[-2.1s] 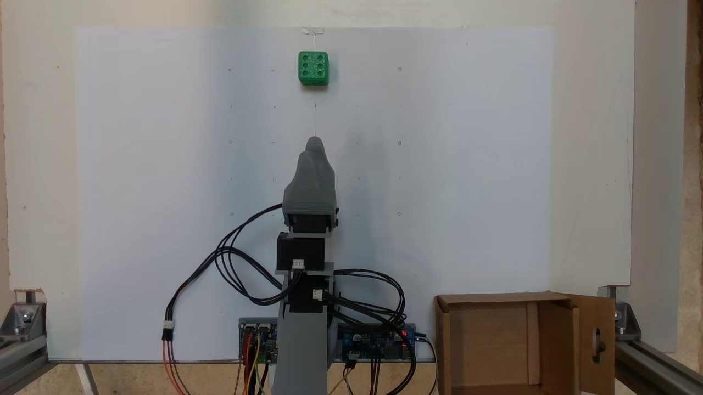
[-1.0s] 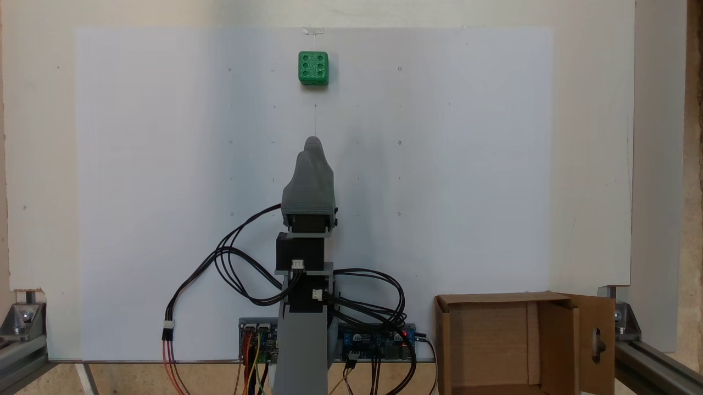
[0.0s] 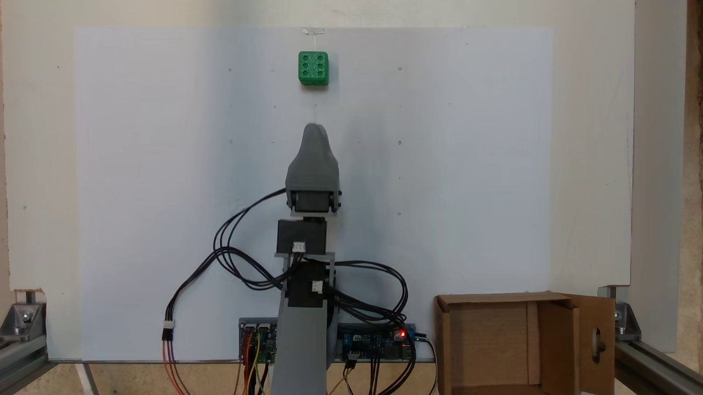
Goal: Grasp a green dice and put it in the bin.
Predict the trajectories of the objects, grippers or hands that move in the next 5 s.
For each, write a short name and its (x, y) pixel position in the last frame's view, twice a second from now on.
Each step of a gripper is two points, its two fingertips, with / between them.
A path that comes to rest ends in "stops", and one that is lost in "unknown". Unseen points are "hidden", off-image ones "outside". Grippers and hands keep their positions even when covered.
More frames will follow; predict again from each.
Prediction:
gripper: (309, 127)/(314, 130) (311, 80)/(314, 109) (305, 74)/(304, 122) (308, 33)/(302, 85) (312, 27)/(305, 76) (312, 28)/(305, 77) (313, 27)/(306, 75) (316, 31)/(308, 77) (318, 33)/(311, 78) (318, 35)/(311, 79) (319, 39)/(312, 82)

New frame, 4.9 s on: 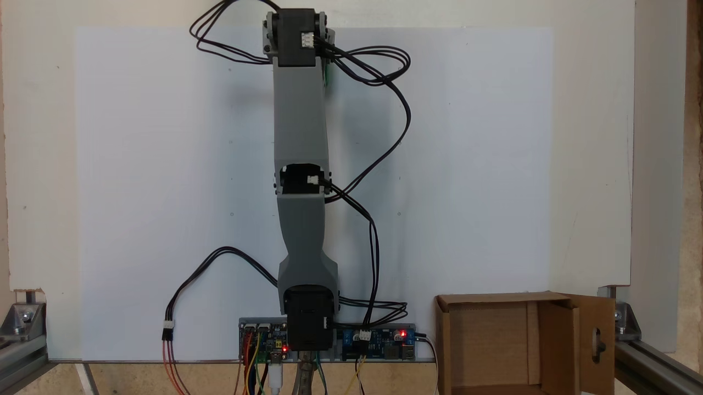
gripper: (319, 38)/(311, 81) (320, 40)/(312, 82) (321, 34)/(313, 76) (323, 36)/(315, 78) (324, 37)/(316, 78) (324, 41)/(317, 78) (322, 50)/(317, 79) (321, 59)/(317, 79) (321, 65)/(316, 89) (342, 78)/(337, 101) (474, 145)/(457, 163)

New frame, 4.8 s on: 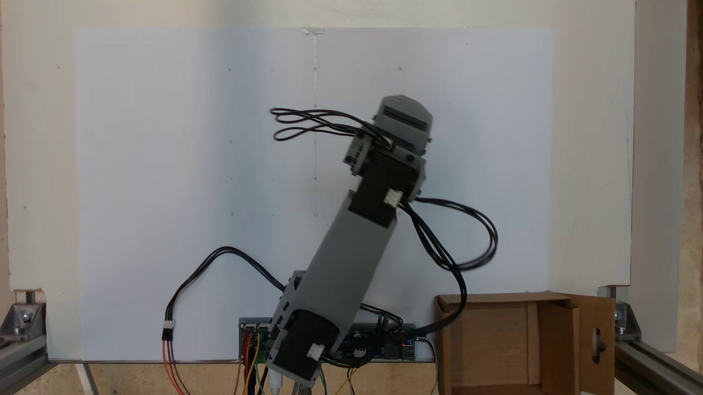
green dice: hidden (517, 269) (514, 359) hidden hidden hidden (491, 358) stops
gripper: (410, 100)/(399, 122) (541, 252)/(517, 261) (548, 362)/(523, 364) (536, 357)/(513, 359) (561, 357)/(520, 361) (588, 238)/(535, 248) (388, 43)/(370, 94) (296, 73)/(299, 116) (327, 98)/(324, 128) (319, 122)/(319, 129) (320, 147)/(320, 150)

